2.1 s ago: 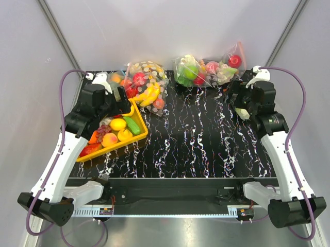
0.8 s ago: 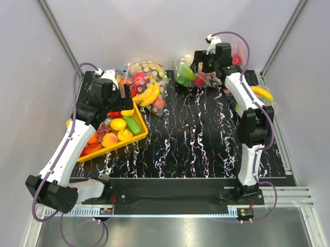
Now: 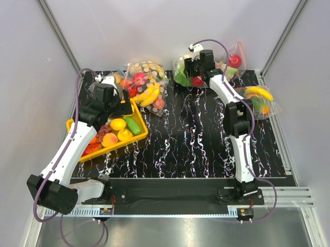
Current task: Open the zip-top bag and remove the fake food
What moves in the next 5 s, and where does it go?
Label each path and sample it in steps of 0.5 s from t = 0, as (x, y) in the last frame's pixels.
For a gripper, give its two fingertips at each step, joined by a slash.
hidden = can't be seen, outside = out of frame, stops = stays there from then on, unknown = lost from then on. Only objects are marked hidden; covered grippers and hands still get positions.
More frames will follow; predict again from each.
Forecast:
clear zip-top bag with white zipper: (191, 73) (190, 76) (188, 93) (188, 121) (187, 141) (186, 141) (185, 141) (182, 144) (181, 147) stops
green apple: (190, 72) (189, 74) (187, 88) (187, 117) (186, 136) (185, 136) (185, 137) (185, 141) (187, 145) stops
red round fruit: (198, 80) (197, 84) (198, 100) (200, 128) (200, 145) (199, 144) (198, 145) (194, 146) (195, 149) stops
green lettuce: (183, 72) (183, 75) (180, 96) (181, 126) (181, 147) (180, 146) (180, 147) (175, 147) (174, 149) stops
robot's left gripper: (112, 110)/(130, 107) (114, 110)/(132, 107) (124, 103)/(142, 103) (156, 106)/(170, 110) (171, 113)/(183, 119) (175, 117)/(185, 124) (178, 119)/(187, 124) (184, 130)/(184, 130) (184, 136)/(184, 136) stops
robot's right gripper: (184, 72)/(192, 70) (189, 74)/(189, 74) (190, 76)/(190, 76) (192, 115)/(192, 115) (190, 128)/(190, 128) (188, 128)/(188, 128) (188, 129)/(188, 129) (187, 131)/(190, 131) (185, 127)/(190, 126) (181, 128)/(185, 126) (183, 128)/(184, 128)

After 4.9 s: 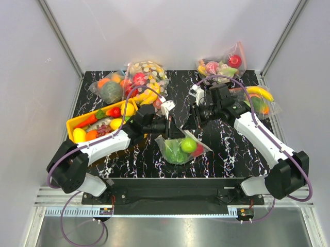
clear zip-top bag with white zipper: (181, 148) (181, 148) (181, 147) (181, 147) (182, 147) (183, 146) (183, 146) (180, 142) (176, 131) (172, 126) (170, 125)
green apple: (189, 145) (189, 145) (188, 144) (188, 144) (189, 143) (190, 142) (189, 141) (184, 138) (177, 127) (173, 121) (170, 119)
red round fruit: (196, 149) (196, 149) (196, 149) (195, 148) (197, 148) (198, 147) (197, 146) (194, 147) (185, 141) (182, 135) (180, 134)
green lettuce: (175, 150) (175, 150) (175, 149) (175, 149) (176, 149) (177, 149) (177, 148) (173, 145) (168, 134) (165, 131) (163, 130)
robot's left gripper: (185, 136)/(185, 136) (184, 135)/(187, 137) (182, 132)/(187, 135) (180, 131)/(186, 135) (185, 133)/(185, 133) (186, 131)/(186, 131) (184, 130)/(184, 130) (179, 124)/(179, 124) (169, 112)/(169, 112) (160, 106)/(160, 106) (160, 108)/(160, 108)
robot's right gripper: (183, 128)/(184, 127) (183, 128)/(183, 128) (183, 127)/(183, 127) (182, 127)/(182, 127) (182, 127)/(182, 127) (184, 127)/(184, 127) (186, 130)/(186, 130) (187, 129)/(187, 129) (191, 134)/(191, 134) (195, 138)/(195, 138) (191, 136)/(197, 134)

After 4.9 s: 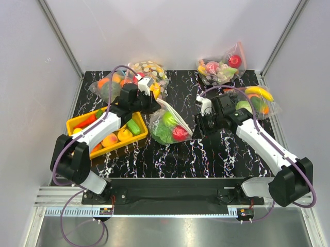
clear zip-top bag with white zipper: (169, 125) (172, 128) (173, 129) (173, 129) (172, 129) (171, 130) (173, 132) (174, 133) (176, 132) stops
green apple: (170, 119) (171, 122) (172, 123) (172, 123) (172, 123) (172, 124) (174, 126) (177, 126) (181, 125) stops
red round fruit: (179, 133) (182, 135) (183, 135) (183, 135) (182, 136) (180, 137) (181, 141) (181, 141) stops
green lettuce: (162, 130) (164, 133) (164, 134) (164, 134) (164, 134) (162, 134) (164, 136) (166, 137) (167, 136) stops
robot's left gripper: (160, 106)/(160, 106) (160, 113)/(160, 113) (160, 113)/(160, 113) (160, 114)/(160, 114) (150, 111)/(160, 112) (160, 120)/(171, 120) (162, 125)/(172, 124) (162, 129)/(162, 129) (167, 126)/(167, 126) (172, 123)/(172, 123) (174, 123)/(174, 123)
robot's right gripper: (193, 137)/(196, 136) (186, 129)/(192, 127) (182, 123)/(189, 121) (181, 123)/(186, 122) (183, 124)/(183, 124) (182, 125)/(182, 125) (184, 129)/(184, 129) (191, 127)/(191, 127) (194, 123)/(200, 122) (188, 119)/(196, 117) (179, 133)/(187, 131)

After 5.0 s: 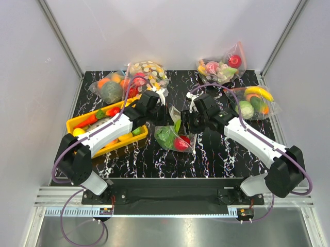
clear zip-top bag with white zipper: (176, 131) (175, 130) (175, 129) (175, 128) (173, 127) (172, 127) (172, 127) stops
green apple: (182, 126) (182, 125) (183, 123) (183, 119) (181, 120) (180, 119) stops
red round fruit: (182, 143) (182, 142) (182, 138) (184, 135) (181, 135) (180, 134) (180, 135) (179, 135) (178, 135) stops
green lettuce: (167, 134) (166, 134) (165, 133) (166, 132) (164, 131) (163, 131) stops
robot's right gripper: (179, 133)/(188, 131) (178, 129)/(189, 127) (177, 126)/(191, 124) (180, 120)/(195, 119) (175, 122)/(188, 120) (177, 120)/(186, 119) (184, 121)/(186, 121) (181, 125)/(190, 124) (175, 121)/(187, 121) (171, 118)/(185, 118) (173, 116)/(184, 117)

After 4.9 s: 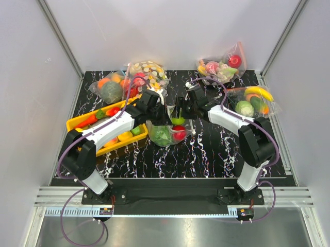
green apple: (177, 118) (183, 118) (181, 112) (169, 108) (158, 111) (152, 113) (151, 114) (150, 116) (136, 115) (120, 120) (117, 123)
robot's left gripper: (171, 124)/(171, 124) (168, 121)/(168, 121) (159, 120)/(173, 121) (149, 118)/(164, 123) (141, 121)/(157, 125) (144, 115)/(159, 119) (150, 114)/(163, 118) (150, 117)/(162, 120) (134, 118)/(148, 120) (113, 121)/(127, 117) (107, 124)/(123, 118)
robot's right gripper: (173, 116)/(183, 117) (179, 117)/(190, 117) (178, 112)/(189, 112) (165, 106)/(174, 107) (151, 111)/(159, 113) (148, 113)/(154, 116) (146, 114)/(152, 118) (145, 109)/(153, 115) (167, 99)/(178, 103) (178, 103)/(191, 104) (186, 105)/(199, 107)

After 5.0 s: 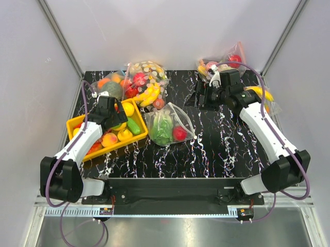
robot's left gripper: (107, 124)/(123, 118) (106, 124)/(123, 118) (126, 102)/(144, 98) (166, 112)/(184, 113) (173, 114)/(178, 114) (175, 116)/(175, 116) (173, 120)/(173, 120) (173, 121)/(173, 121) (172, 121)/(172, 121) stops
robot's right gripper: (186, 105)/(199, 107) (189, 107)/(202, 110) (192, 115)/(206, 116) (197, 117)/(212, 119) (195, 119)/(210, 120) (190, 115)/(201, 116) (180, 124)/(190, 124) (177, 128)/(189, 128) (175, 129)/(187, 128) (175, 134)/(188, 133) (176, 135)/(187, 134)

